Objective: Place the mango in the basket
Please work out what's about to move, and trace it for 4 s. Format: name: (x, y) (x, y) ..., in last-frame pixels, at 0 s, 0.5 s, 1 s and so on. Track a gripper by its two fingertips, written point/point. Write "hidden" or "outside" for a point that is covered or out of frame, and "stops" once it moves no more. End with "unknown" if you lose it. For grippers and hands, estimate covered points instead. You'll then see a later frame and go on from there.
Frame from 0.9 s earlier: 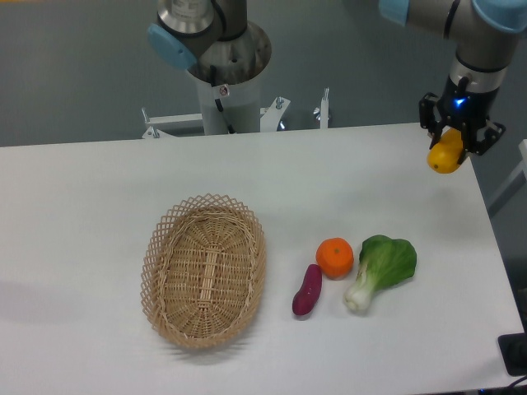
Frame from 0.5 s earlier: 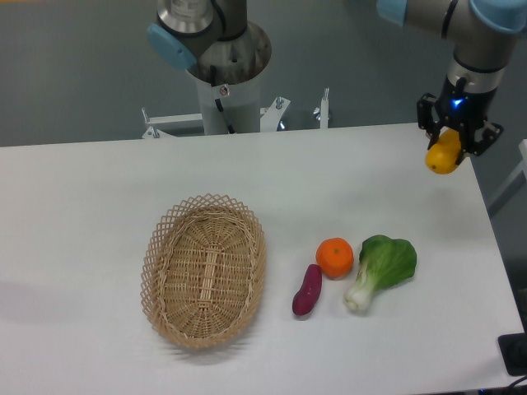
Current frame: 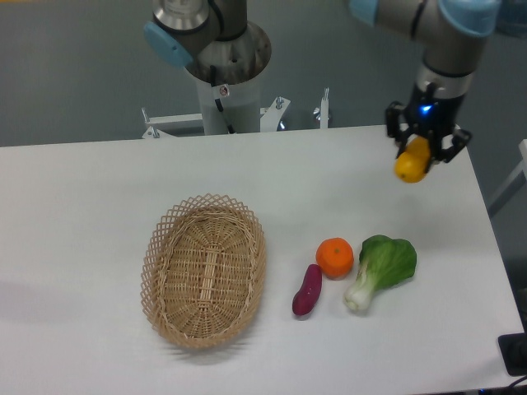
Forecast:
yellow mango: (415, 156) (341, 193) (270, 229) (225, 255) (212, 261) (208, 262) stops
gripper: (426, 167)/(403, 156) (354, 204)/(328, 197) (283, 240)/(257, 234) (234, 267)/(210, 262) (222, 272)/(200, 265) (222, 272)/(192, 263) (250, 281)/(205, 270) (359, 263)/(305, 259) (425, 213)/(371, 203)

